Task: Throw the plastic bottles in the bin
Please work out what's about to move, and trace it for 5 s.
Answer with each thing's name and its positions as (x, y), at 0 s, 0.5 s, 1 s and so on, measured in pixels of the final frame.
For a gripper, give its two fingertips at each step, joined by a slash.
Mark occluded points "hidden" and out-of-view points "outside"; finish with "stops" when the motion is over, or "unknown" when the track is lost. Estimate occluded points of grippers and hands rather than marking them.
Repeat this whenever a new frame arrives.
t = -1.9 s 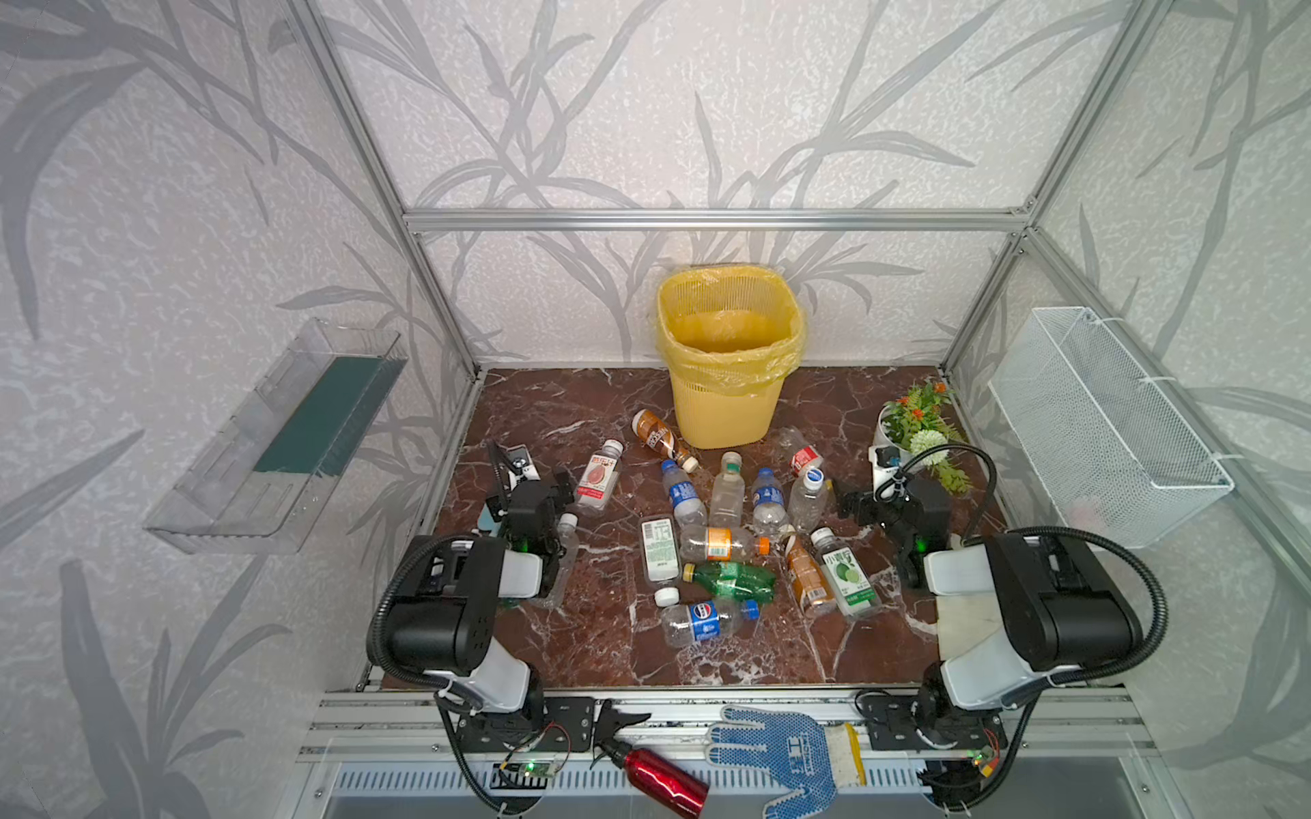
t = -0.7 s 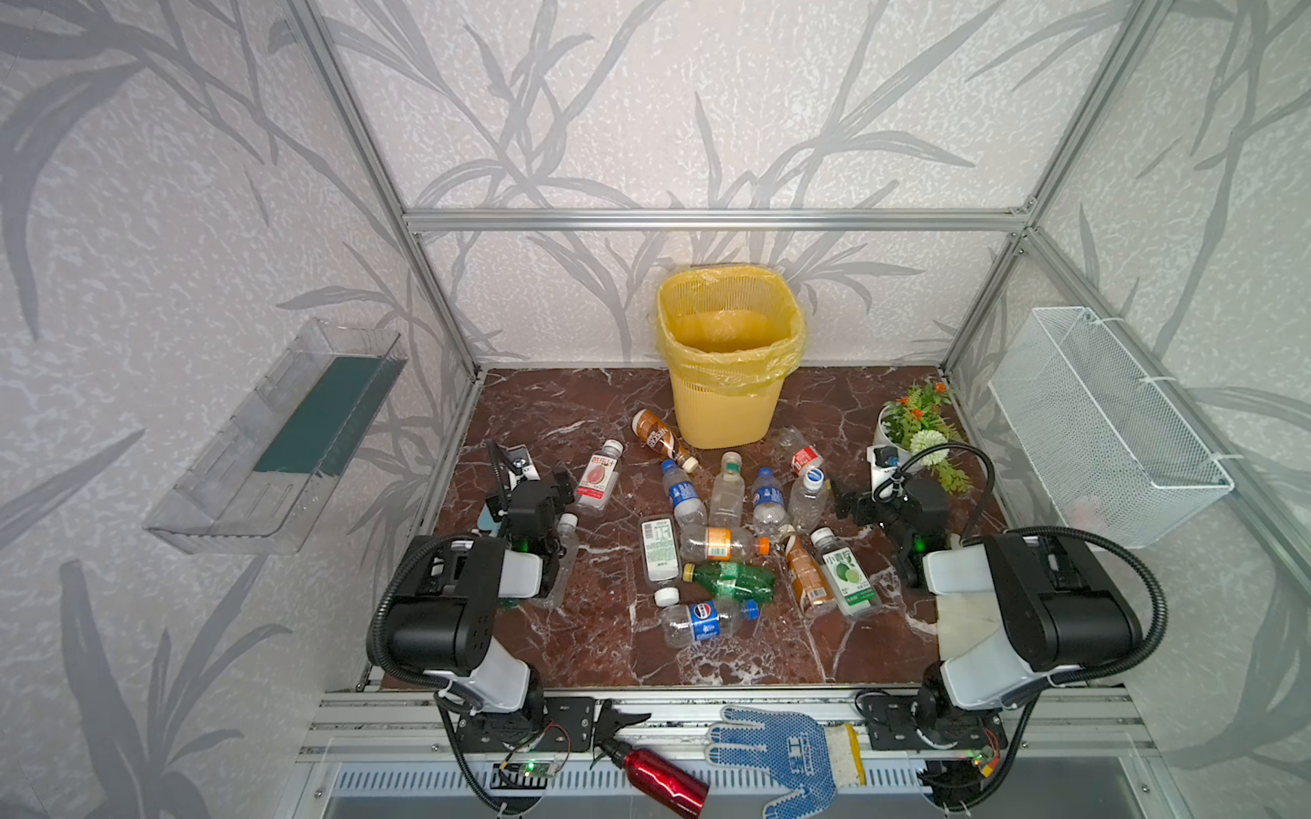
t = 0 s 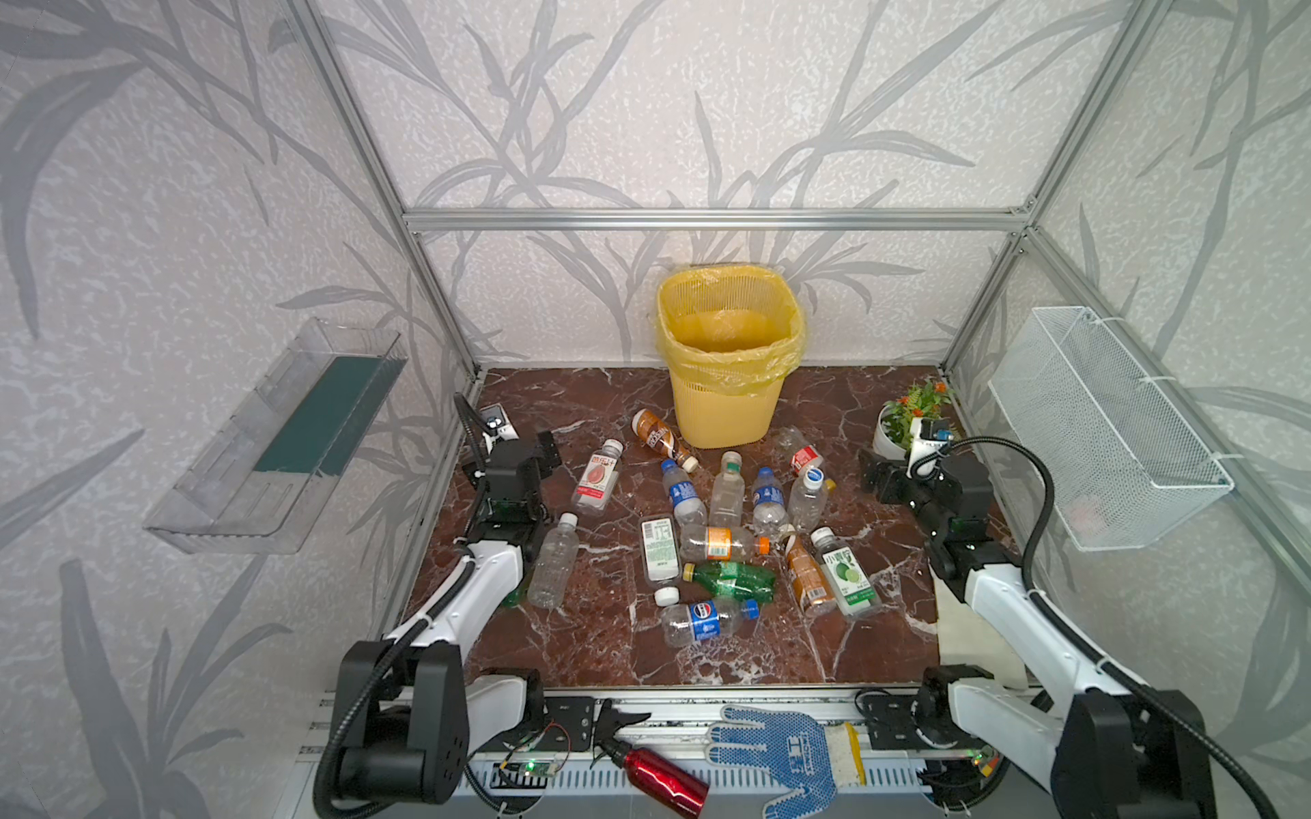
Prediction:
clear bottle with blue-white label: (807, 500) (807, 500) (807, 500) (803, 498) (802, 493) (816, 422) (855, 303) (749, 319) hidden hidden hidden
left gripper: (498, 436)/(549, 432) (502, 459)/(551, 455) (502, 463)/(553, 461) (502, 467)/(553, 465) (502, 467)/(553, 465) (502, 473)/(553, 471) (501, 480)/(552, 479) (495, 505)/(546, 508) (490, 522)/(540, 526) (493, 521)/(544, 525) (496, 532)/(548, 531)
right gripper: (860, 459)/(889, 455) (817, 506)/(848, 498) (797, 526)/(832, 514) (791, 514)/(823, 504) (791, 503)/(822, 495) (803, 435)/(833, 427) (822, 315)/(856, 314) (772, 292)/(801, 295) (796, 320)/(824, 324) (838, 402)/(867, 401) (857, 434)/(884, 431)

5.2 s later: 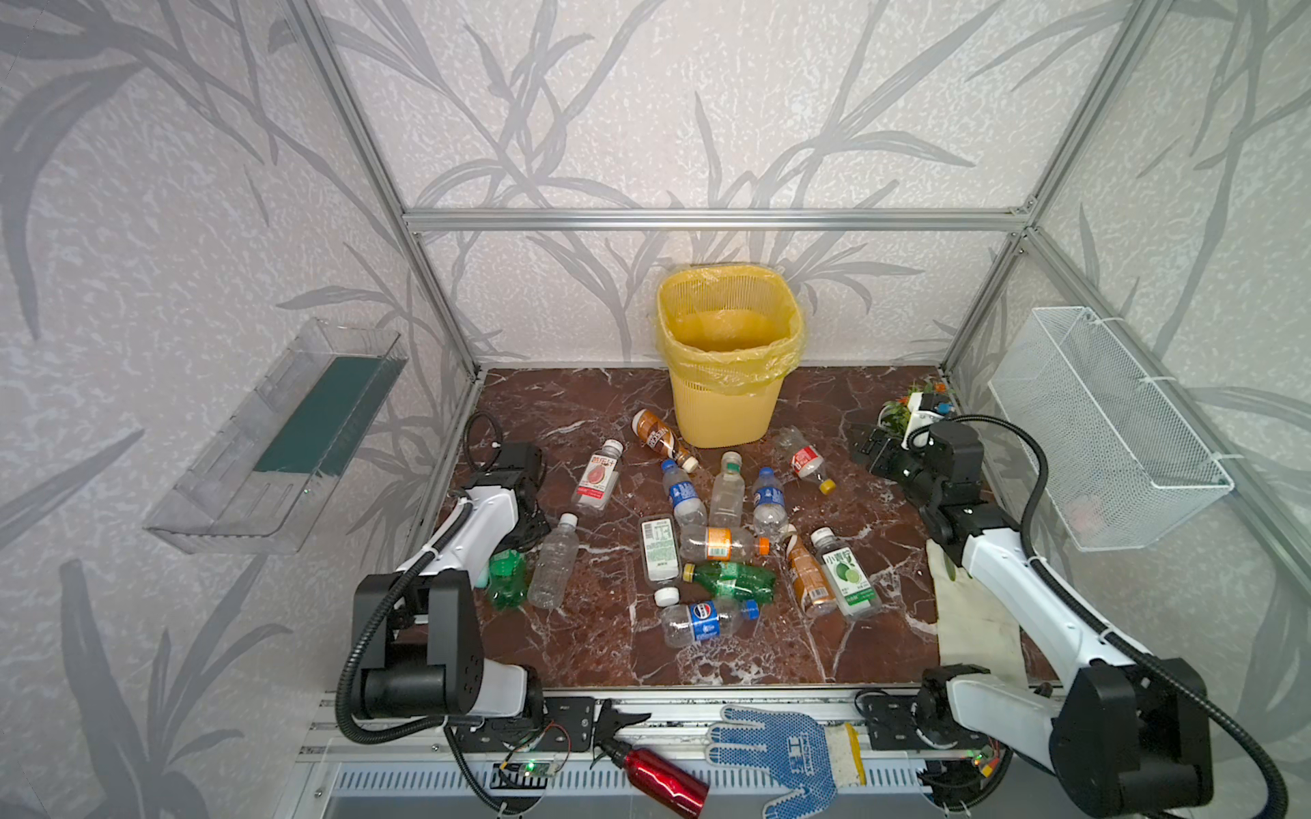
green bottle with yellow cap: (508, 571) (504, 573) (510, 560) (458, 376) hidden hidden hidden hidden hidden hidden hidden
red-label bottle with white cap: (598, 477) (598, 477) (598, 477) (598, 477) (598, 477) (598, 477) (598, 477) (597, 478) (589, 464) (528, 317) hidden
left gripper: (498, 538)/(549, 534) (494, 563)/(549, 551) (494, 554)/(543, 547) (452, 396)/(494, 382) (540, 277)/(573, 260) (679, 275)/(701, 270) (607, 396)/(632, 402) (583, 469)/(626, 473) (571, 461)/(612, 463) (524, 342)/(555, 334) (569, 340)/(594, 331)
right gripper: (862, 440)/(889, 436) (873, 448)/(899, 442) (878, 450)/(905, 444) (894, 450)/(921, 442) (903, 455)/(929, 445) (899, 461)/(925, 451) (885, 464)/(912, 456) (875, 469)/(904, 463) (877, 471)/(905, 465) (877, 471)/(905, 465) (867, 466)/(895, 458)

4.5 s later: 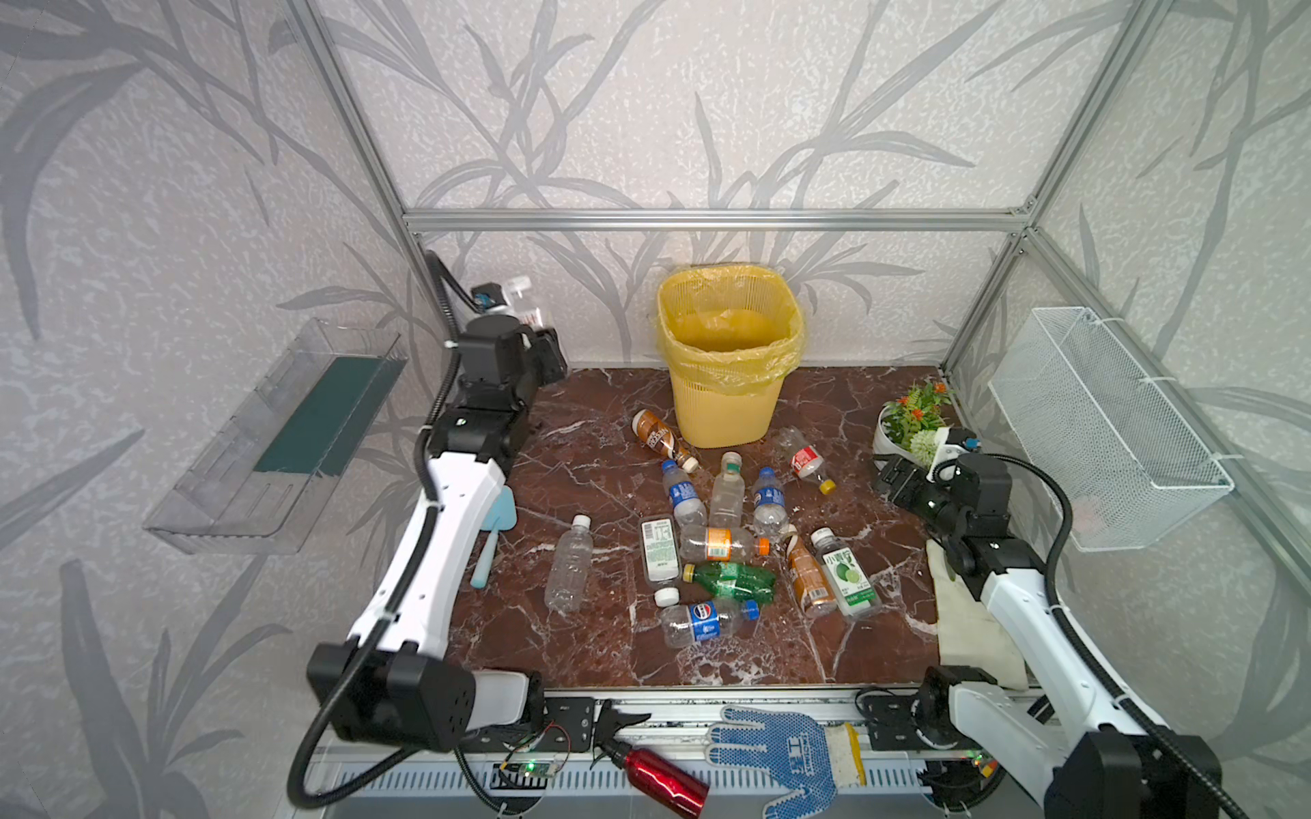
red-label bottle with yellow cap: (805, 459) (805, 459) (805, 459) (805, 459) (805, 459) (803, 456) (820, 409) (843, 265) hidden hidden hidden
left gripper: (524, 342)/(555, 334) (569, 340)/(594, 331) (613, 338)/(633, 328) (596, 460)/(630, 460) (575, 509)/(614, 511) (569, 515)/(608, 517) (565, 521)/(607, 523) (563, 526)/(608, 528) (562, 533)/(610, 534) (559, 546)/(610, 545) (560, 559)/(607, 554)
right gripper: (877, 471)/(905, 465) (867, 466)/(895, 458) (857, 460)/(884, 452) (822, 443)/(845, 439) (787, 455)/(815, 443) (789, 456)/(818, 446) (808, 409)/(835, 400) (826, 271)/(861, 267) (823, 265)/(854, 272) (833, 340)/(860, 345) (846, 437)/(872, 434)

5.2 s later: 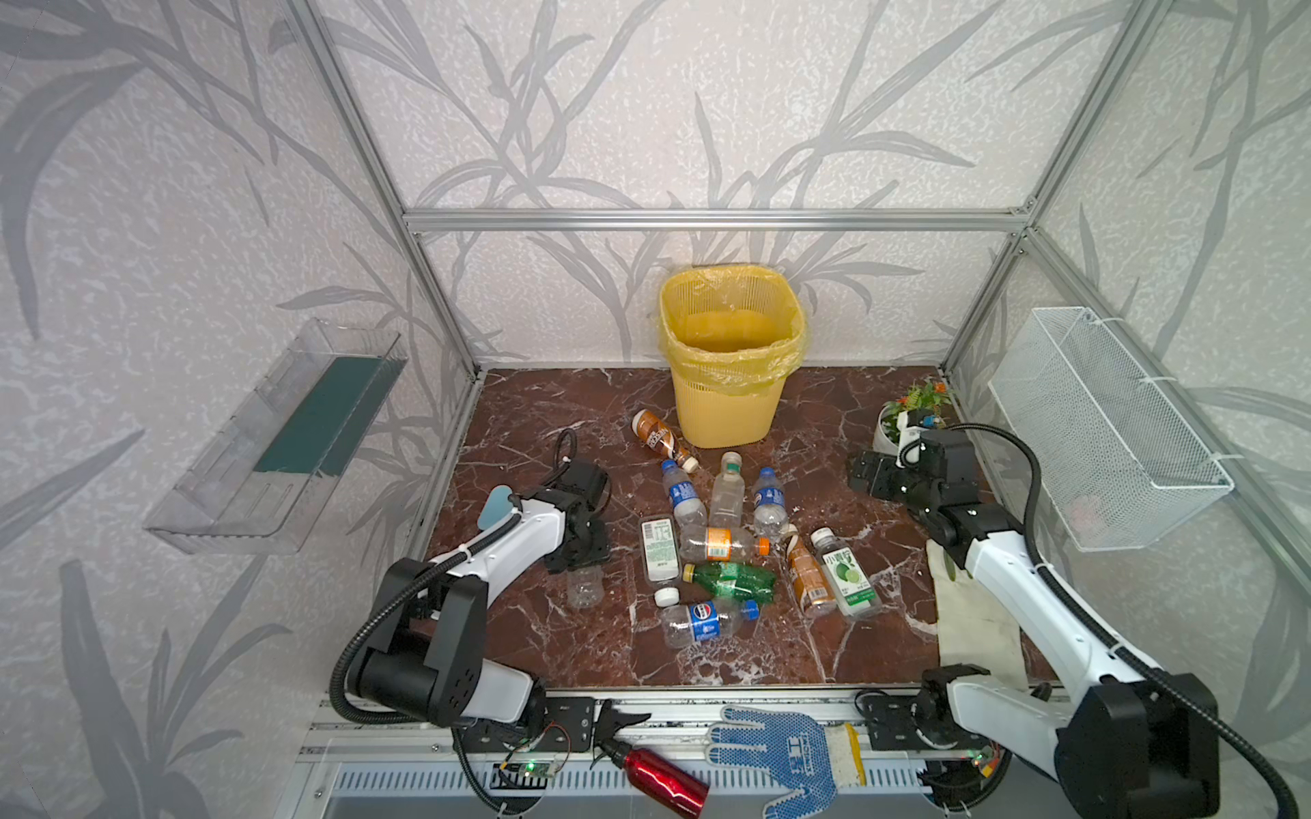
clear unlabeled bottle: (584, 561) (545, 402) (673, 288) hidden hidden hidden hidden hidden hidden hidden hidden
lime-label bottle with white cap: (846, 575) (846, 575) (846, 575) (846, 575) (846, 575) (846, 577) (836, 561) (833, 531) (844, 455) (875, 289) (735, 327)
left gripper: (561, 563)/(604, 557) (529, 407)/(566, 401) (663, 288)/(693, 280) (652, 325)/(679, 317) (609, 391)/(634, 385) (595, 416)/(620, 409) (593, 418)/(617, 412) (589, 421)/(613, 415) (586, 425)/(611, 421) (592, 429)/(615, 425) (607, 428)/(623, 449)
right gripper: (848, 463)/(875, 457) (850, 461)/(877, 455) (869, 461)/(895, 455) (853, 486)/(880, 479) (830, 520)/(860, 511) (817, 555)/(858, 547) (816, 544)/(853, 539) (815, 513)/(850, 509) (830, 440)/(860, 436) (871, 276)/(902, 277) (779, 276)/(805, 274)

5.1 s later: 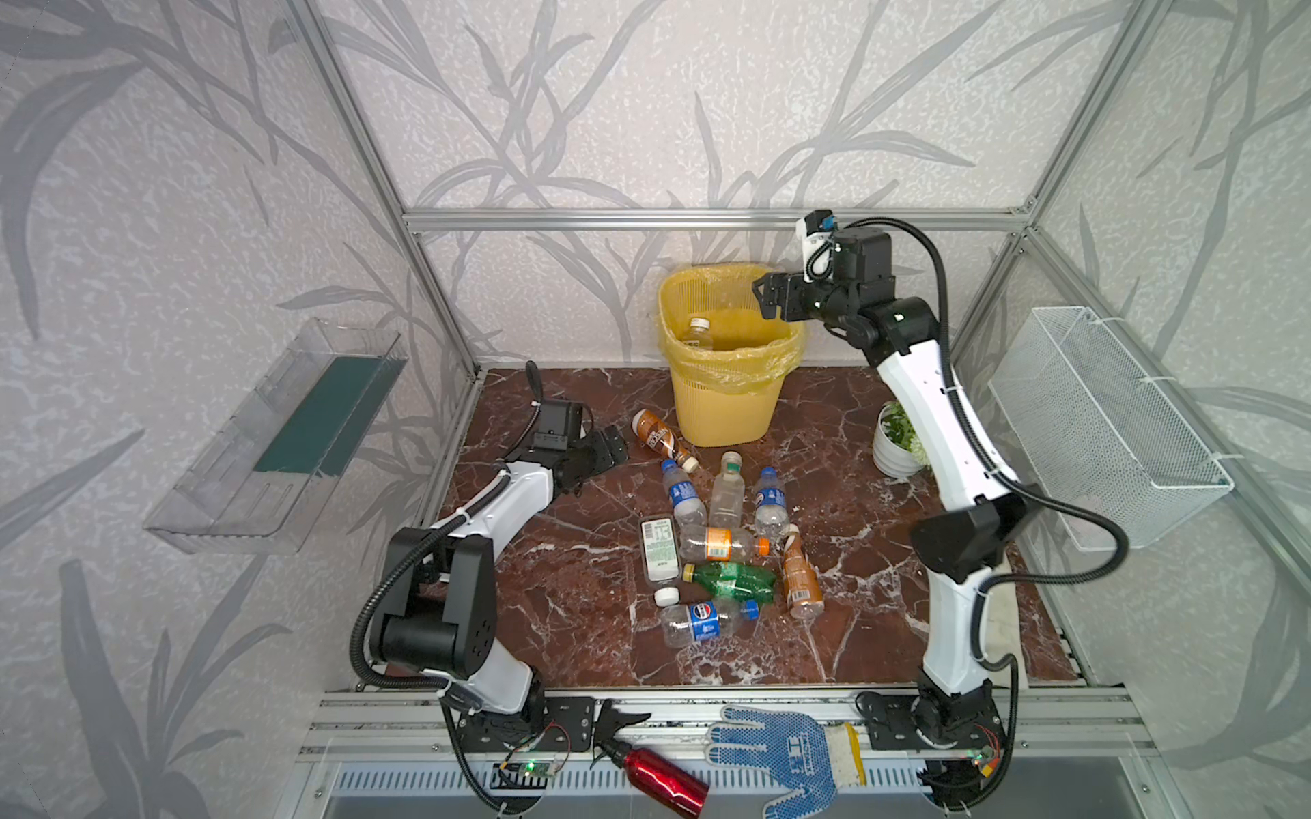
brown coffee bottle: (662, 438) (662, 438) (662, 438) (660, 437) (652, 429) (592, 342) (670, 315) (743, 336) stops
orange-brown coffee bottle: (801, 575) (801, 575) (801, 575) (801, 575) (801, 575) (803, 575) (810, 574) (824, 571) (833, 568) (836, 566) (849, 518)
left gripper: (610, 428)/(625, 455) (623, 419)/(637, 447) (645, 412)/(654, 439) (658, 413)/(647, 444) (649, 411)/(636, 440) (575, 339)/(585, 339) (628, 289)/(656, 275) (654, 317)/(679, 302) (615, 359)/(638, 344) (596, 394)/(618, 385) (581, 419)/(604, 415)
right gripper: (754, 285)/(778, 283) (805, 342)/(831, 346) (856, 444)/(883, 438) (874, 467)/(902, 461) (879, 470)/(907, 464) (881, 470)/(909, 464) (885, 465)/(913, 458) (853, 480)/(880, 473) (826, 512)/(857, 505) (821, 546)/(858, 537) (830, 523)/(868, 516)

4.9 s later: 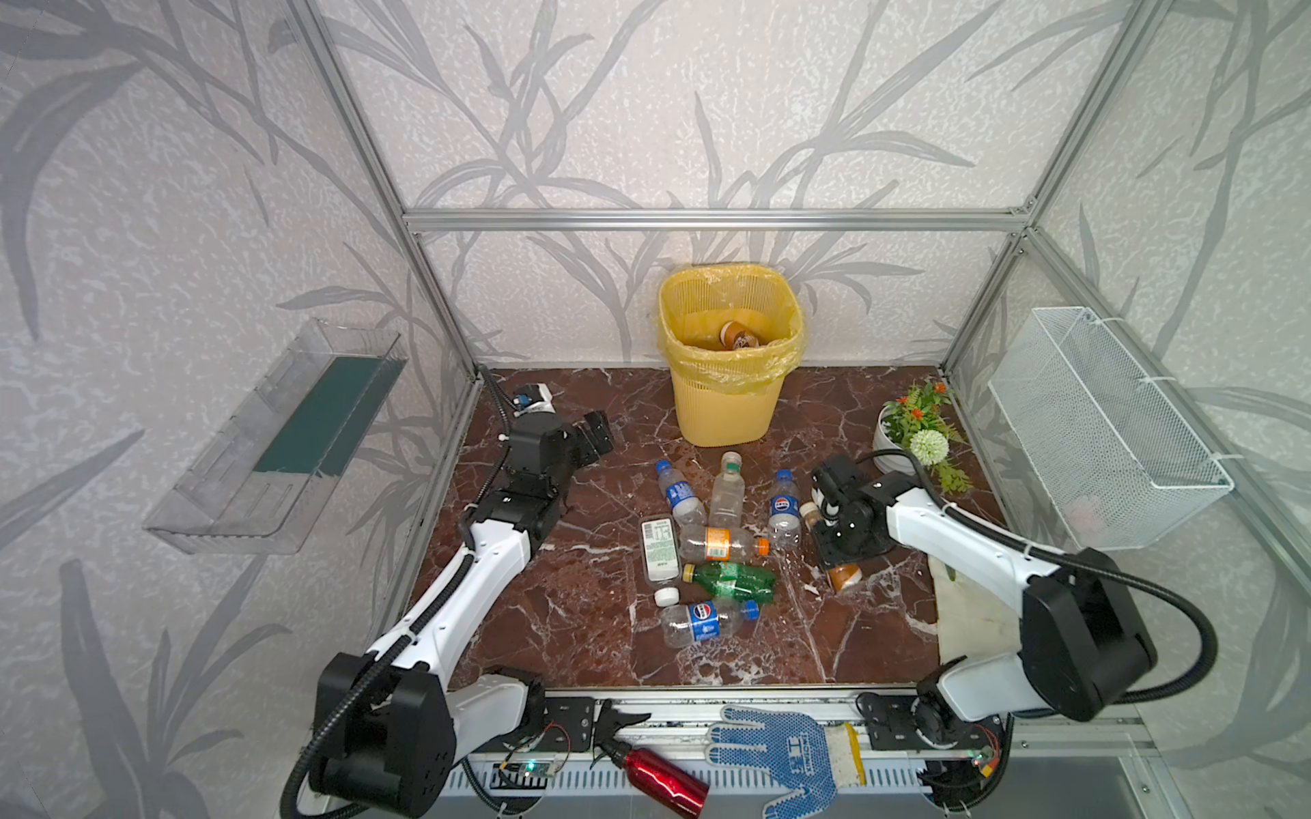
orange-brown coffee bottle: (834, 551) (950, 307) (735, 305) (712, 343) (709, 348) (709, 348) (709, 348) (709, 348) (709, 348) (709, 348) hidden
Pepsi bottle with blue cap: (785, 508) (785, 508) (785, 508) (785, 508) (785, 508) (786, 509) (787, 510) (831, 388) (788, 320) (737, 321) (722, 323)
left gripper: (582, 418)/(604, 414) (580, 426)/(602, 422) (586, 432)/(610, 428) (597, 446)/(623, 441) (600, 454)/(627, 448) (603, 460)/(630, 455) (606, 466)/(633, 462) (605, 468)/(631, 464) (607, 472)/(633, 468) (608, 475)/(635, 471) (631, 483)/(661, 472)
right gripper: (815, 553)/(852, 545) (926, 334)/(967, 334) (748, 307)/(772, 307) (809, 271)/(837, 284) (804, 335)/(834, 346) (789, 415)/(821, 421) (774, 495)/(807, 496) (815, 393)/(849, 393) (782, 306)/(813, 306) (754, 295)/(778, 293) (794, 372)/(820, 368)

